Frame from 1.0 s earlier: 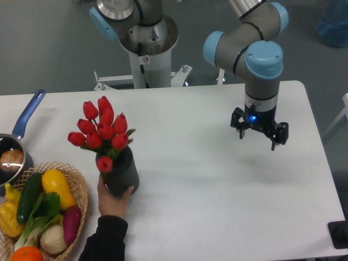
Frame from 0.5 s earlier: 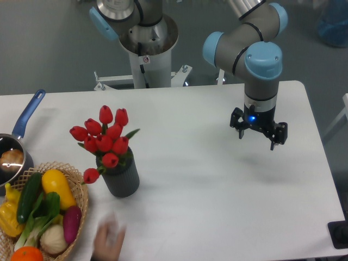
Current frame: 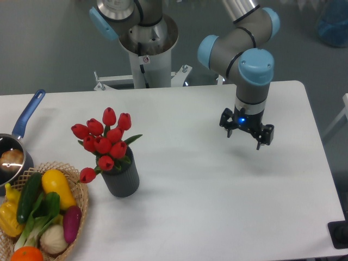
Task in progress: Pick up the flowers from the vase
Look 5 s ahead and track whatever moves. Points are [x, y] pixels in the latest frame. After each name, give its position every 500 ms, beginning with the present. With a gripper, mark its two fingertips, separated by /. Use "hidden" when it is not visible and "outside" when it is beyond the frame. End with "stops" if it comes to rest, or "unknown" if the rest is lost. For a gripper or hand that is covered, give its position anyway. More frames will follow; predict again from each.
red tulip bouquet: [106, 146] [106, 146] [106, 146] [106, 146] [106, 146] [106, 146] [105, 147] [102, 148] [101, 144] [102, 137] [122, 130]
gripper: [257, 146]/[230, 135] [241, 151]/[215, 139] [215, 164]/[189, 149] [195, 167]/[170, 149] [162, 155]/[138, 134] [135, 153]/[113, 130] [123, 154]/[102, 129] [109, 147]/[109, 147] [113, 148]/[113, 148] [109, 136]/[109, 136] [106, 125]/[106, 125]

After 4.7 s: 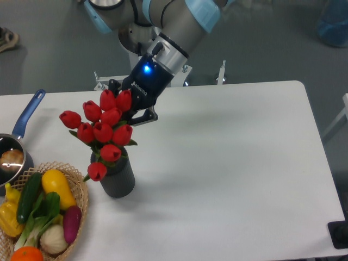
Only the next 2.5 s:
red tulip bouquet: [102, 134] [138, 127] [175, 121] [212, 115] [253, 129] [262, 144]
gripper: [109, 132]/[109, 132] [108, 115]/[108, 115] [123, 96]/[123, 96] [205, 117]/[205, 117] [243, 128]/[243, 128] [260, 130]/[259, 130]

